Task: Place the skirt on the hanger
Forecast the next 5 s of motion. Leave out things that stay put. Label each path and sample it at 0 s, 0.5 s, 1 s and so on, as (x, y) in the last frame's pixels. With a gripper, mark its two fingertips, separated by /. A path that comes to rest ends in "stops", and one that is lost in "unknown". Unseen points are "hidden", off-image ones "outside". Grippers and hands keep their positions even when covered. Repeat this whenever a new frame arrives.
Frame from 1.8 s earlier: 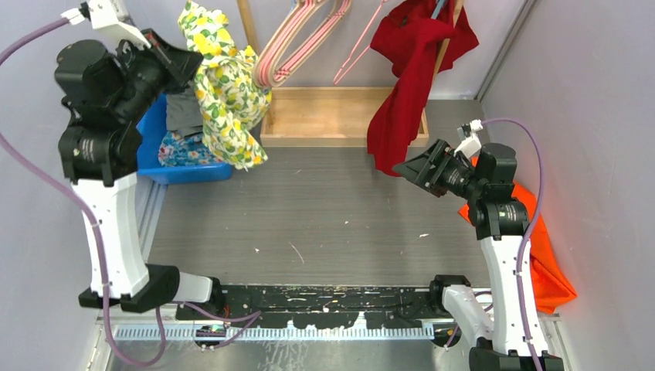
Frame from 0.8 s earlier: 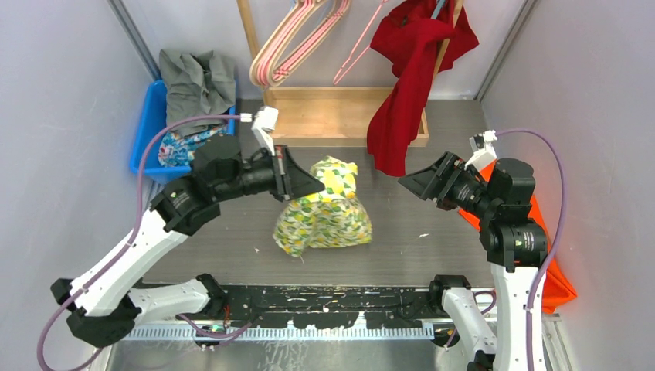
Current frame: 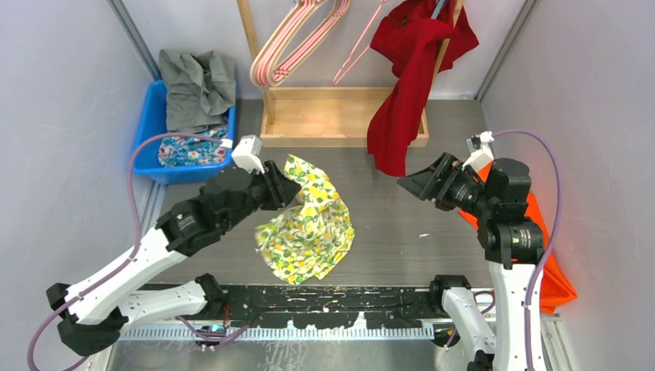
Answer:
yellow lemon-print skirt: (308, 226) (300, 224) (300, 224) (300, 224) (300, 224) (300, 223) (299, 222) (302, 218) (308, 218) (315, 218) (320, 218)
robot's left gripper: (290, 184)/(299, 184) (261, 198)/(272, 196) (258, 227)/(268, 224) (243, 234)/(260, 228) (237, 238)/(254, 231) (233, 242)/(252, 234) (241, 240)/(250, 236) (250, 234)/(250, 234) (252, 226)/(254, 225) (254, 235)/(263, 232) (254, 245)/(265, 241)
robot's right gripper: (399, 179)/(415, 187) (372, 212)/(389, 218) (343, 264)/(359, 262) (322, 261)/(337, 261) (322, 265)/(335, 265) (324, 271)/(336, 271) (314, 270)/(324, 270) (326, 267)/(326, 267) (341, 251)/(342, 251) (360, 247)/(360, 247) (366, 249)/(366, 249)

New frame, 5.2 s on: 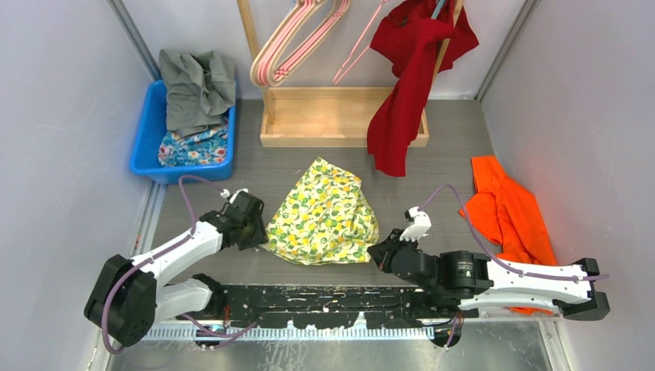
yellow lemon-print skirt: (322, 217) (322, 218) (326, 215) (343, 207) (368, 195) (351, 177) (329, 181) (322, 200) (317, 214) (316, 220) (316, 220)
robot's left gripper: (255, 244)/(266, 240) (261, 238)/(270, 235) (269, 235)/(270, 235) (281, 176)/(282, 176) (284, 138)/(284, 138) (277, 132)/(277, 131) (264, 108)/(264, 108) (263, 209)/(263, 208) (255, 238)/(261, 235) (246, 239)/(267, 228) (250, 230)/(273, 219)
robot's right gripper: (369, 249)/(370, 249) (372, 249)/(372, 249) (375, 246)/(375, 246) (396, 203)/(396, 203) (429, 172)/(429, 172) (403, 145)/(404, 145) (390, 112)/(390, 112) (379, 217)/(379, 217) (368, 244)/(379, 245) (365, 219)/(377, 221) (354, 97)/(364, 100)

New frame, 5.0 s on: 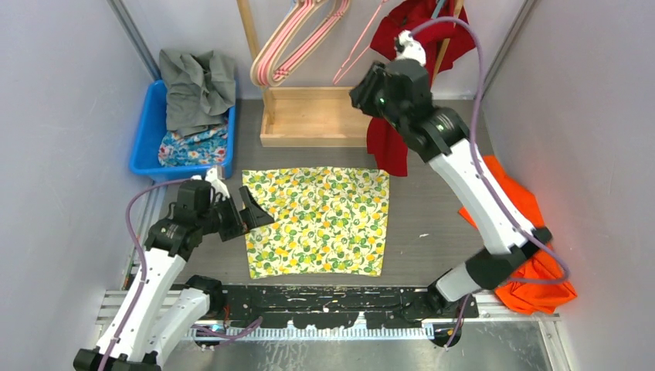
thin pink hanger: (362, 37) (362, 37) (368, 37) (375, 38) (366, 35) (353, 46) (339, 96) (319, 163) (279, 206) (253, 222) (244, 223)
robot's left gripper: (251, 230)/(273, 219) (252, 221)/(274, 212) (253, 220)/(275, 211) (254, 218)/(277, 209) (255, 218)/(277, 209) (255, 218)/(277, 209) (254, 217)/(276, 209) (247, 213)/(270, 205) (238, 226)/(262, 219) (231, 232)/(256, 225) (229, 232)/(253, 226)
robot's right gripper: (352, 93)/(362, 96) (338, 60)/(354, 66) (357, 45)/(373, 52) (369, 49)/(373, 50) (369, 48)/(370, 48) (344, 55)/(345, 55) (341, 125)/(342, 125) (318, 219)/(319, 219) (285, 246)/(285, 246) (259, 250)/(259, 249) (247, 245)/(248, 245)

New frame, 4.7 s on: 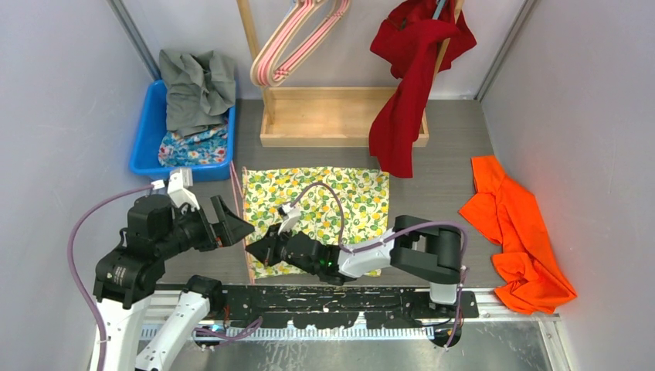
thin pink hanger: (244, 222) (245, 224) (250, 224) (260, 223) (272, 222) (286, 221) (294, 222) (306, 224) (321, 225) (332, 221) (352, 218)
robot's left gripper: (229, 231)/(253, 225) (229, 232)/(254, 227) (230, 234)/(255, 228) (230, 234)/(255, 228) (230, 234)/(255, 228) (232, 234)/(257, 227) (246, 242)/(268, 232) (251, 237)/(272, 226) (255, 235)/(276, 224) stops
robot's right gripper: (248, 246)/(248, 245) (247, 246)/(248, 246) (248, 249)/(249, 249) (260, 251)/(261, 251) (270, 249)/(271, 249) (283, 248)/(283, 248) (293, 249)/(294, 249) (305, 250)/(306, 250) (322, 251)/(322, 251) (330, 243)/(331, 244) (350, 242)/(350, 242)

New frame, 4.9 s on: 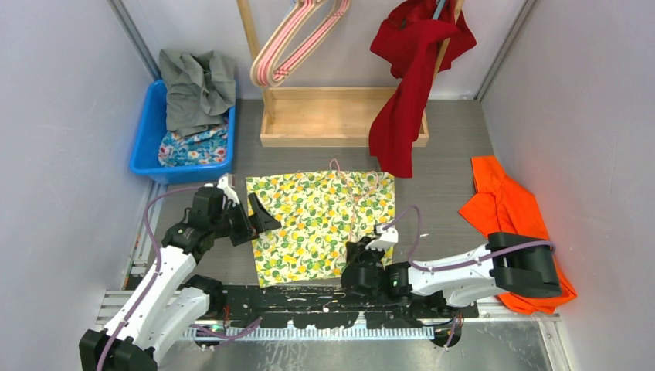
yellow lemon-print skirt: (321, 225) (319, 224) (317, 223) (333, 189) (348, 154) (368, 93) (369, 74) stops
thin pink hanger: (353, 218) (339, 216) (326, 213) (345, 161) (364, 107) (389, 54) (390, 39) (382, 41) stops
robot's left gripper: (260, 235)/(280, 225) (260, 236)/(280, 225) (260, 235)/(280, 225) (260, 235)/(280, 225) (259, 235)/(279, 225) (259, 234)/(279, 223) (258, 232)/(279, 221) (257, 229)/(278, 218) (252, 214)/(276, 203) (216, 173)/(240, 154) (198, 155)/(218, 133)
robot's right gripper: (349, 242)/(350, 242) (336, 242)/(337, 242) (327, 240)/(328, 239) (340, 199)/(341, 199) (363, 148)/(364, 148) (397, 66)/(398, 66) (393, 38)/(395, 38) (385, 51)/(386, 51) (386, 56)/(406, 61) (435, 128)/(455, 132) (403, 174)/(419, 177)

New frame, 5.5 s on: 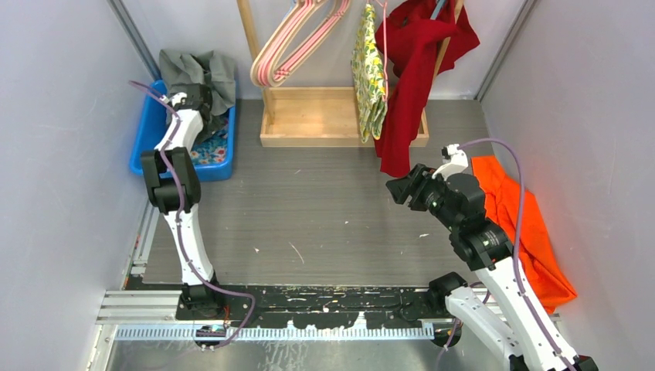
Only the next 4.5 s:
blue floral skirt: (193, 145) (194, 144) (194, 142) (194, 134) (208, 134) (244, 167) (273, 219) (309, 246) (324, 248) (326, 248)
robot's left gripper: (189, 150)/(210, 135) (197, 150)/(197, 150) (189, 130)/(189, 130) (185, 113)/(186, 112) (182, 57)/(182, 56) (202, 65)/(203, 65) (270, 170)/(270, 169) (373, 215)/(375, 215) (338, 201)/(362, 205) (275, 217)/(302, 214)
robot's right gripper: (388, 182)/(405, 185) (384, 185)/(400, 188) (382, 186)/(397, 189) (381, 187)/(396, 189) (388, 189)/(403, 191) (410, 196)/(426, 197) (407, 206)/(423, 208) (409, 212)/(425, 215) (406, 211)/(424, 215) (399, 212)/(416, 216)

